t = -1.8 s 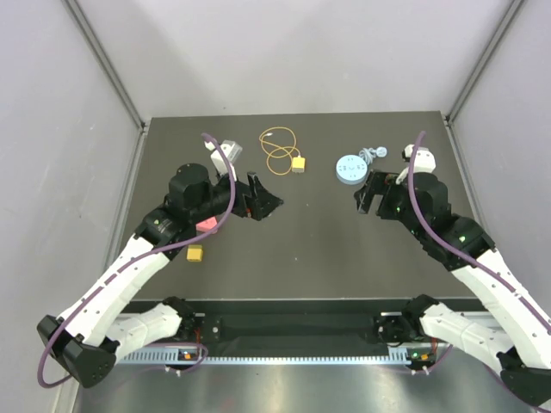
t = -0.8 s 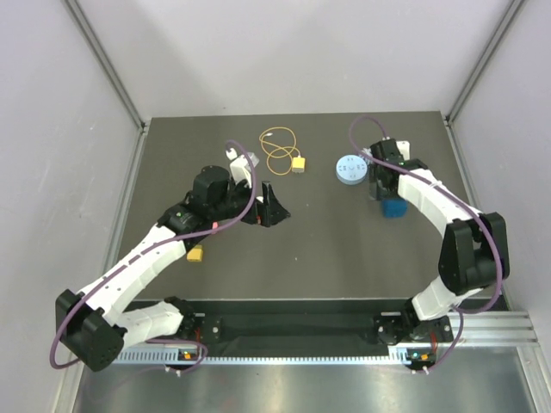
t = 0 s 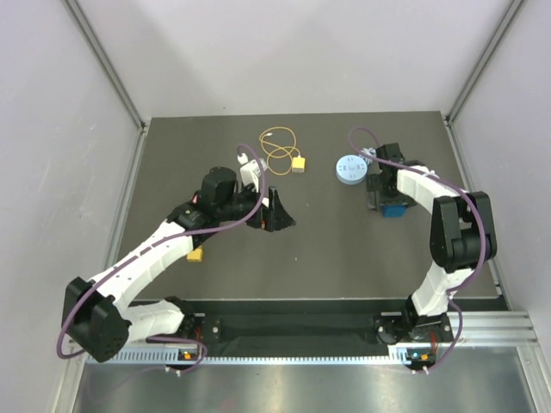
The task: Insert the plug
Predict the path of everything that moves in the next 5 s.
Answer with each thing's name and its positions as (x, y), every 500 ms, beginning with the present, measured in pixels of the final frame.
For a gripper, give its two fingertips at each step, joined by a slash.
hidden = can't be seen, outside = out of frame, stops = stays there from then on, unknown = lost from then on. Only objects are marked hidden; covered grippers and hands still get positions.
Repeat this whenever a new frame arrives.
blue cube plug adapter: (393, 205) (384, 203) (352, 202) (327, 207) (315, 214) (312, 215) (311, 209) (311, 199) (308, 194) stops
robot's left gripper: (276, 216)/(295, 222) (270, 211)/(288, 219) (269, 208)/(288, 216) (288, 205)/(301, 211) (297, 205)/(304, 210) (304, 207)/(307, 208) (310, 207)/(312, 204) (308, 200)/(308, 186) (306, 199)/(305, 181) stops
robot's right gripper: (379, 209)/(406, 206) (377, 206)/(395, 204) (351, 207)/(367, 207) (316, 215)/(323, 210) (314, 221)/(316, 212) (310, 221)/(311, 214) (310, 217)/(318, 207) (333, 205)/(355, 183) (306, 208)/(330, 185) (296, 197)/(319, 181) (296, 199)/(314, 187)

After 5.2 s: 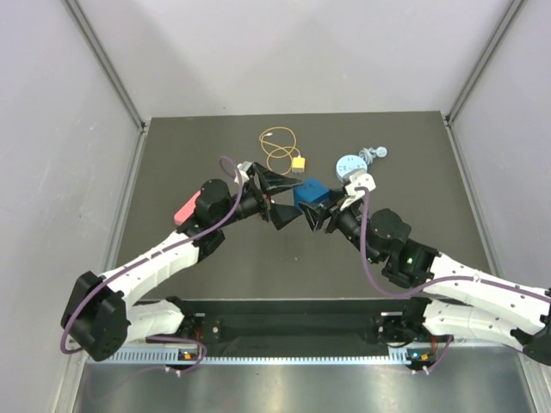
blue cube plug adapter: (311, 195) (358, 171) (362, 163) (359, 156) (368, 159) stops
robot's left gripper: (305, 208)/(303, 181) (287, 206)/(297, 187) (261, 202)/(284, 199) (254, 205)/(279, 206) stops
robot's right gripper: (302, 199)/(320, 189) (353, 169)/(373, 167) (349, 162)/(368, 159) (351, 156)/(368, 154) (360, 159)/(376, 159) (359, 158)/(375, 159) (358, 159)/(374, 159) stops

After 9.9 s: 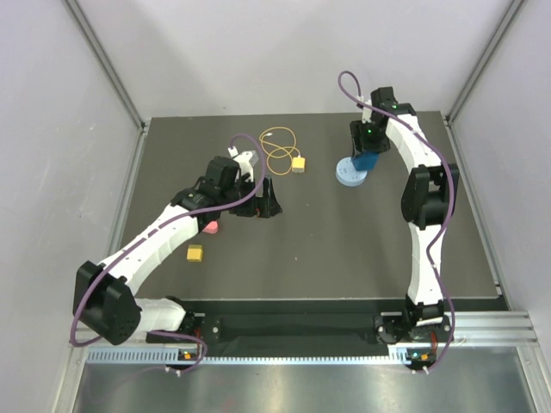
blue cube plug adapter: (365, 158) (365, 159) (369, 165) (371, 172) (370, 176) (367, 177) (367, 179) (372, 184) (373, 185) hidden (373, 184)
round light blue power strip: (351, 171) (352, 172) (355, 177) (356, 183) (356, 185) (356, 185) (356, 186) (359, 192) stops
robot's left gripper: (256, 208)/(281, 210) (256, 209)/(281, 210) (256, 209)/(281, 210) (256, 209)/(281, 210) (257, 209)/(281, 211) (257, 209)/(281, 211) (257, 209)/(282, 210) (254, 211)/(279, 208) (193, 207)/(213, 186) (170, 213)/(185, 195) (179, 247)/(196, 232)
robot's right gripper: (356, 158)/(371, 156) (356, 159)/(372, 156) (360, 164)/(375, 162) (361, 171)/(377, 169) (359, 175)/(376, 173) (357, 176)/(374, 174) (358, 177)/(375, 176) (362, 188)/(386, 186) (348, 175)/(378, 171) (310, 207)/(336, 195) (299, 209)/(324, 196)

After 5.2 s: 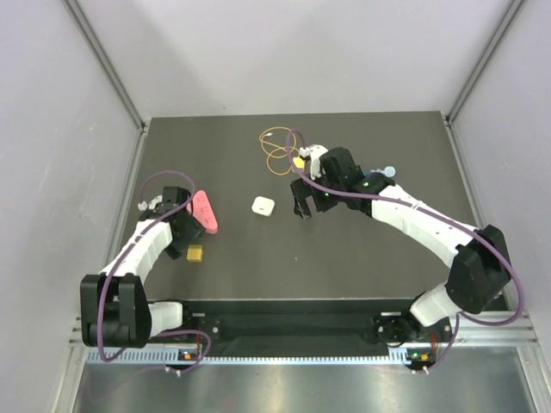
small yellow plug: (195, 253) hidden hidden (197, 252) (205, 251) hidden (279, 246) (280, 244) hidden (291, 199) (292, 194)
robot's left gripper: (181, 253)/(198, 237) (197, 260)/(209, 250) (199, 256)/(215, 245) (188, 257)/(204, 246) (197, 255)/(209, 249) (253, 243)/(266, 245) (269, 247)/(280, 253) (268, 245)/(279, 252) (261, 232)/(286, 242) (287, 204)/(297, 205) (291, 202)/(295, 201)
robot's right gripper: (296, 211)/(320, 197) (297, 218)/(321, 203) (299, 223)/(323, 208) (298, 225)/(321, 209) (299, 226)/(322, 210) (299, 221)/(315, 215) (286, 233)/(295, 232) (272, 245)/(275, 245) (277, 225)/(279, 225) (295, 195)/(293, 195) (293, 193)/(291, 194)

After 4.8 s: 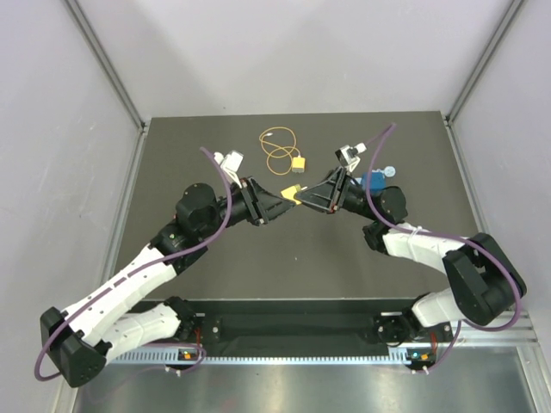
small yellow plug: (292, 194) (292, 193) (274, 184) (224, 191) (204, 188) (202, 196) (198, 195) stops
robot's left gripper: (290, 202)/(296, 202) (290, 201)/(294, 200) (268, 188)/(275, 187) (206, 194)/(216, 193) (198, 188)/(207, 187) (197, 197)/(205, 196) (194, 199)/(202, 197) stops
robot's right gripper: (293, 194)/(291, 195) (293, 193)/(291, 194) (321, 186)/(314, 183) (326, 191)/(339, 185) (327, 202)/(342, 197) (327, 203)/(345, 199) (331, 202)/(349, 197) (331, 202)/(350, 197) (333, 203)/(352, 198) stops

